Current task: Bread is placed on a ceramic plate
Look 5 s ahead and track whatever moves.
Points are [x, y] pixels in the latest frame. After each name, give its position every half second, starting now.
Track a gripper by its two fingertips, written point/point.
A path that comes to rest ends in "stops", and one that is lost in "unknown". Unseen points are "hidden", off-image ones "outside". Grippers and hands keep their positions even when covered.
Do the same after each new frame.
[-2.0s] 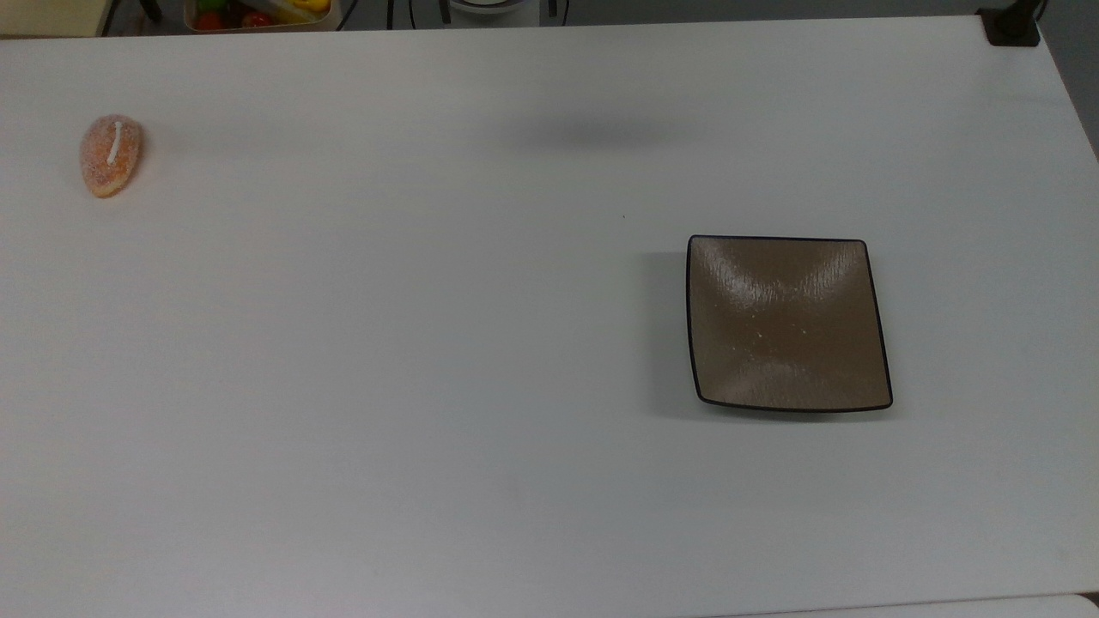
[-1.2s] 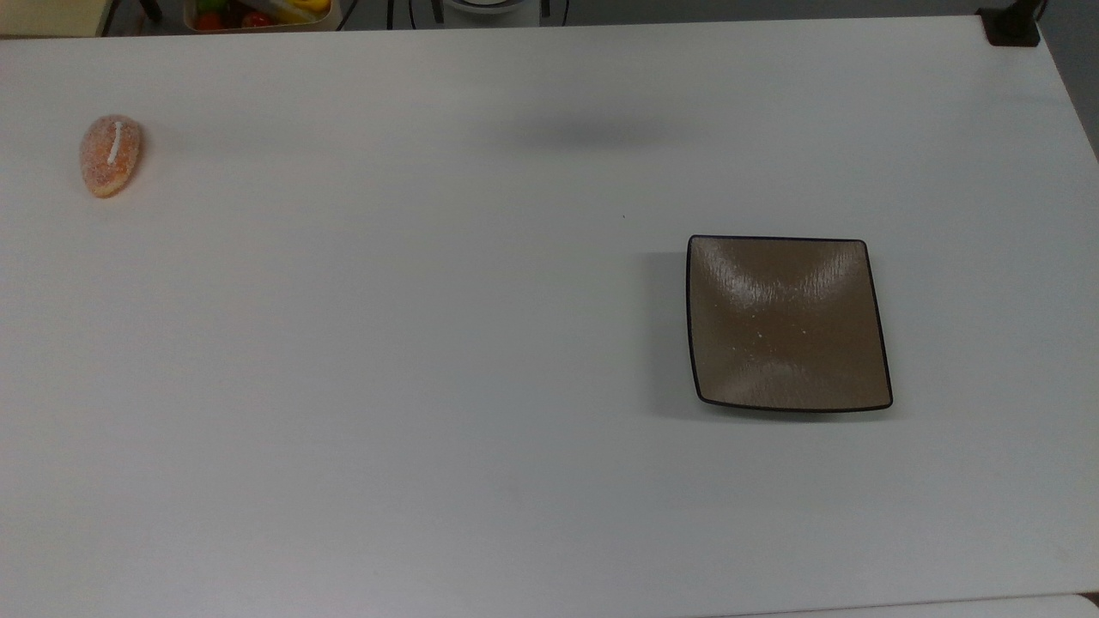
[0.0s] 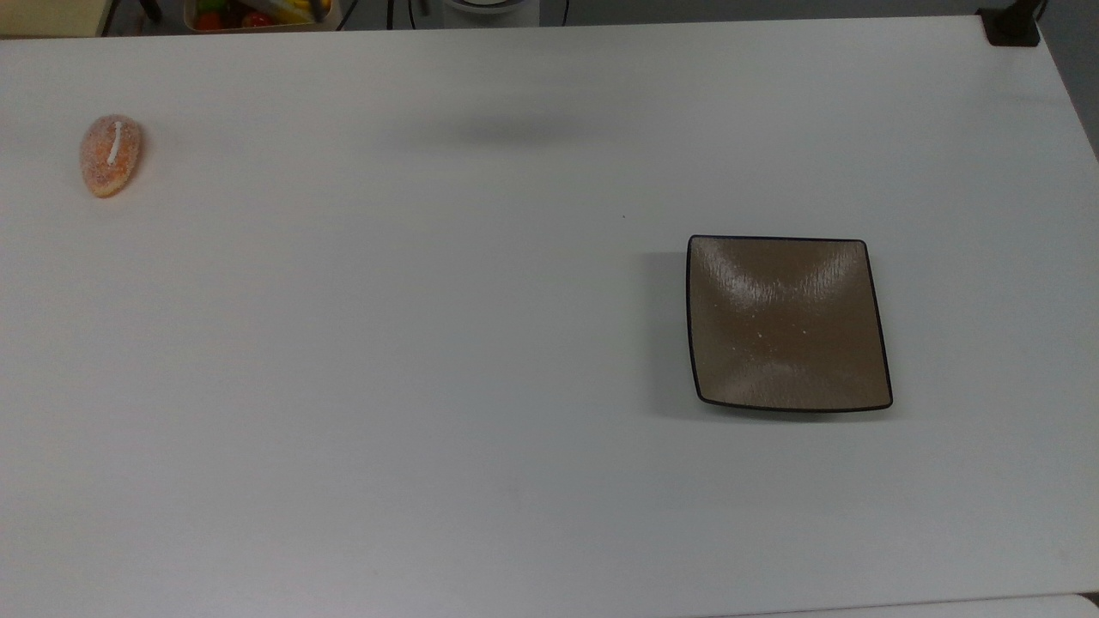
oval bread roll: [112, 154] [112, 154] [112, 154] [112, 154] [112, 154] [112, 154] [109, 156] [108, 159] [130, 145] [182, 88] [294, 64]
gripper: [327, 17]/[423, 12] [145, 1]/[242, 4] [60, 34]/[150, 40] [68, 93]/[147, 101] [57, 108]/[131, 121] [74, 136]/[145, 148] [85, 141]/[140, 150] [105, 149]/[122, 152] [127, 146]/[143, 148] [167, 86]/[184, 85] [292, 51]/[311, 49]

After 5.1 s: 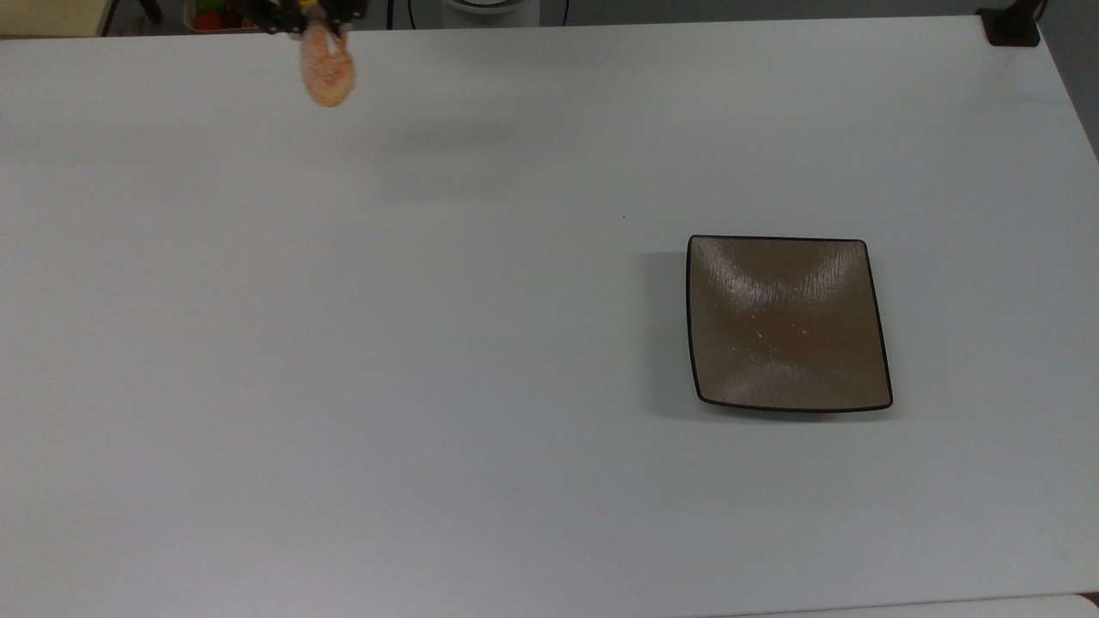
oval bread roll: [326, 62] [479, 118] [639, 220] [755, 293] [798, 314] [794, 321] stops
gripper: [321, 56]/[340, 53] [469, 108]/[488, 104] [656, 234]/[674, 231] [754, 300]/[771, 296] [785, 315]/[805, 310] [760, 321]/[823, 304] [761, 316]/[843, 293] [715, 216]/[809, 195] [590, 11]/outside outside outside

